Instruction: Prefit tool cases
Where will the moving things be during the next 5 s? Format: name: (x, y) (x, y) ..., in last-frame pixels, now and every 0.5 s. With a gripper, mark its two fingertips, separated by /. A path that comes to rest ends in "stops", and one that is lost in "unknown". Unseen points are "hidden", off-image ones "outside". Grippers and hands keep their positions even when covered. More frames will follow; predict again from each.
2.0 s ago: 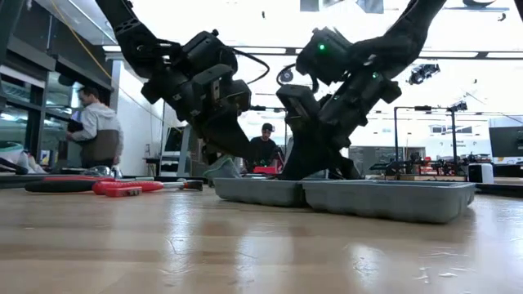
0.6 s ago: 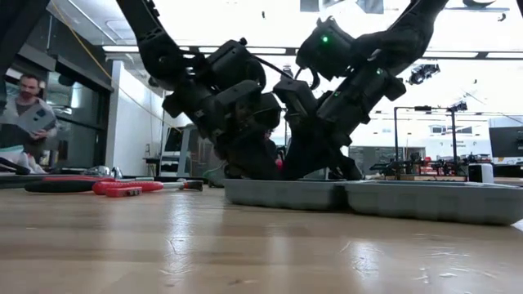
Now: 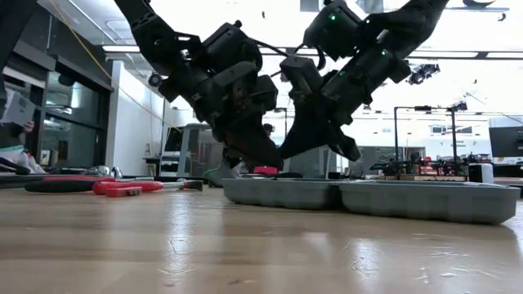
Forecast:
robot's left gripper: (281, 166)/(281, 166) (270, 190)/(270, 190) (274, 135)/(274, 135) (245, 154)/(245, 154) (226, 202)/(226, 202) (230, 203)/(230, 203) (233, 199)/(233, 199) (235, 166)/(235, 166) (268, 160)/(268, 160) (282, 167)/(282, 167) (270, 185)/(270, 185)
robot's right gripper: (281, 157)/(281, 157) (287, 173)/(287, 173) (321, 155)/(321, 155) (333, 164)/(333, 164) (373, 194)/(373, 194) (392, 205)/(392, 205) (403, 201)/(403, 201) (416, 192)/(416, 192) (362, 174)/(362, 174) (317, 179)/(317, 179) (311, 179)/(311, 179)

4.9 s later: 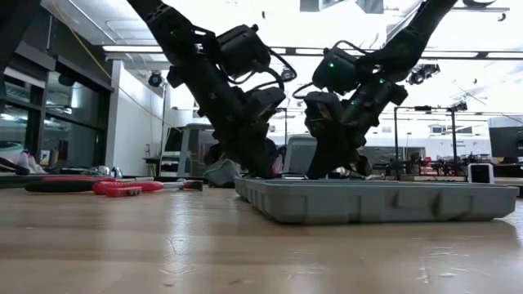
gray plastic tool case: (374, 200) (373, 199) (373, 199) (369, 199) (368, 199) (366, 198) (366, 198) (368, 198) (362, 199) (352, 199) (343, 199)
robot's left gripper: (272, 178)/(272, 178) (274, 186)/(274, 186) (276, 185)/(276, 185) (279, 183)/(279, 183) (281, 184)/(281, 184) (298, 187)/(298, 187) (299, 184)/(299, 184) (279, 181)/(279, 181) (275, 187)/(275, 187) (282, 185)/(282, 185) (294, 182)/(294, 182)
robot's right gripper: (310, 179)/(310, 179) (316, 182)/(316, 182) (312, 174)/(312, 174) (309, 186)/(309, 186) (309, 186)/(309, 186) (310, 186)/(310, 186) (314, 176)/(314, 176) (314, 179)/(314, 179) (315, 188)/(315, 188) (314, 190)/(314, 190) (310, 189)/(310, 189)

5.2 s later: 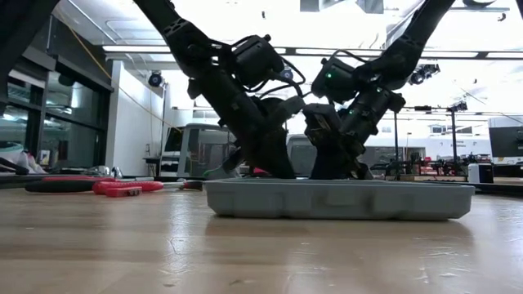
gray plastic tool case: (339, 199) (344, 199) (348, 199) stops
robot's left gripper: (293, 181)/(293, 181) (294, 177)/(294, 177) (298, 187)/(298, 187) (282, 151)/(282, 151) (249, 114)/(249, 114) (208, 98)/(208, 98) (205, 103)/(205, 103) (207, 108)/(207, 108) stops
robot's right gripper: (310, 188)/(310, 188) (312, 188)/(312, 188) (310, 181)/(310, 181) (305, 160)/(305, 160) (241, 76)/(241, 76) (227, 90)/(227, 90) (227, 117)/(227, 117) (231, 102)/(231, 102) (230, 104)/(230, 104) (226, 122)/(226, 122) (219, 100)/(219, 100)

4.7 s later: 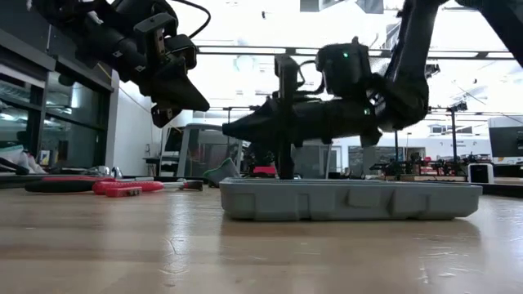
red-handled screwdriver: (87, 178) (87, 178) (87, 178) (87, 178) (87, 178) (87, 178) (87, 178) (87, 178) (87, 178) (94, 173) (108, 167)
small black tool: (141, 179) (141, 179) (141, 179) (141, 179) (141, 179) (141, 179) (141, 179) (141, 179) (141, 179) (145, 169) (175, 134)
robot's left gripper: (209, 108)/(209, 108) (209, 108)/(209, 108) (210, 111)/(210, 111) (224, 142)/(224, 142) (227, 140)/(227, 140) (183, 154)/(183, 154) (176, 150)/(176, 150) (148, 178)/(153, 178) (142, 193)/(146, 194) (157, 168)/(157, 168) (187, 127)/(187, 127)
robot's right gripper: (224, 138)/(224, 138) (213, 125)/(213, 125) (221, 63)/(221, 63) (325, 115)/(325, 115) (322, 149)/(322, 149) (323, 146)/(323, 146) (323, 146)/(323, 146) (323, 146)/(323, 146) (320, 147)/(320, 147) stops

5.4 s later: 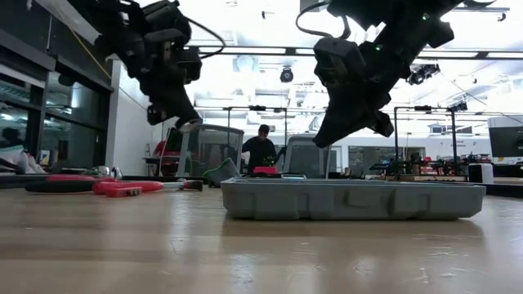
gray plastic tool case: (353, 199) (353, 199) (359, 200) (364, 200) (364, 200) (364, 200) (356, 199) (356, 199) (359, 199) (364, 198) (366, 198)
small black tool: (189, 125) (232, 158) (249, 170) (255, 168) (263, 165) hidden hidden (256, 176) (257, 176) hidden hidden
robot's left gripper: (195, 119)/(195, 119) (249, 150)/(249, 150) (257, 173)/(257, 172) (263, 169)/(263, 168) (276, 163)/(276, 162) (267, 183)/(268, 182) (264, 180)/(268, 173) (252, 176)/(257, 168) (247, 164)/(248, 163) (249, 183)/(249, 183) (255, 159)/(255, 159)
robot's right gripper: (318, 145)/(318, 145) (314, 146)/(314, 146) (315, 147)/(315, 147) (315, 147)/(315, 147) (315, 147)/(315, 147) (316, 148)/(316, 148) (316, 148)/(316, 148) (308, 143)/(308, 143) (272, 169)/(272, 169) (268, 184)/(268, 184) (267, 158)/(267, 158)

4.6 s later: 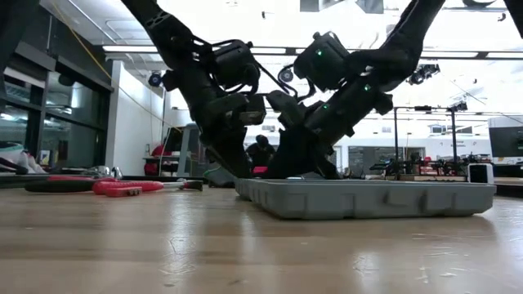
robot's left gripper: (249, 184)/(249, 184) (256, 148)/(256, 148) (208, 143)/(208, 143) (206, 145)/(206, 145) (210, 143)/(210, 143) (218, 139)/(218, 139) (175, 164)/(175, 163) (170, 167)/(171, 162) (183, 158)/(186, 152) (203, 145)/(210, 135) (197, 145)/(206, 134)
robot's right gripper: (268, 189)/(268, 189) (267, 150)/(267, 150) (278, 129)/(278, 129) (312, 96)/(312, 96) (383, 118)/(383, 118) (353, 119)/(354, 119) (352, 123)/(360, 127) (350, 118)/(358, 124) (519, 102)/(518, 115) outside outside

